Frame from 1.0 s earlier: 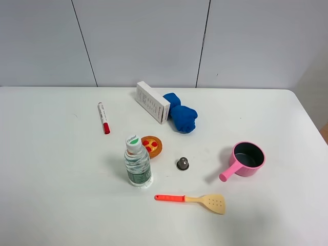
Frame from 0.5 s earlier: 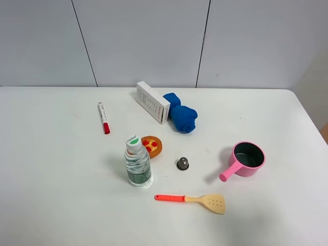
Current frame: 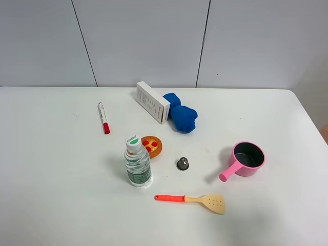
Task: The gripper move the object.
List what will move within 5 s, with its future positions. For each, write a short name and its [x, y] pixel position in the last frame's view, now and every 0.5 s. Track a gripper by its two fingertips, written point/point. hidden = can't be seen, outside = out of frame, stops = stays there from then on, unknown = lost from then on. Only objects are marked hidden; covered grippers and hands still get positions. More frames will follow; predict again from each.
blue rolled towel: [180, 113] [180, 113] [180, 113] [180, 113] [180, 113] [180, 113] [180, 113] [179, 115] [187, 95] [206, 77] [255, 124]
black robot gripper: outside outside outside [264, 95]/[262, 86] [214, 111]/[211, 105] [186, 121]/[189, 111] [176, 126]/[186, 113] [177, 126]/[186, 118] [189, 107]/[196, 100] [214, 92]/[220, 85] [267, 143]/[272, 134]

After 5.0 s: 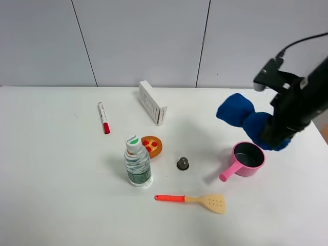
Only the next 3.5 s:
blue rolled towel: [252, 122] [282, 146] [279, 158] [277, 161] stops
black robot gripper: [265, 141]/[270, 132] [294, 166]/[299, 157] [288, 176]/[294, 168] [279, 174]/[296, 166] [280, 153]/[296, 146] [306, 150]/[304, 140] outside outside

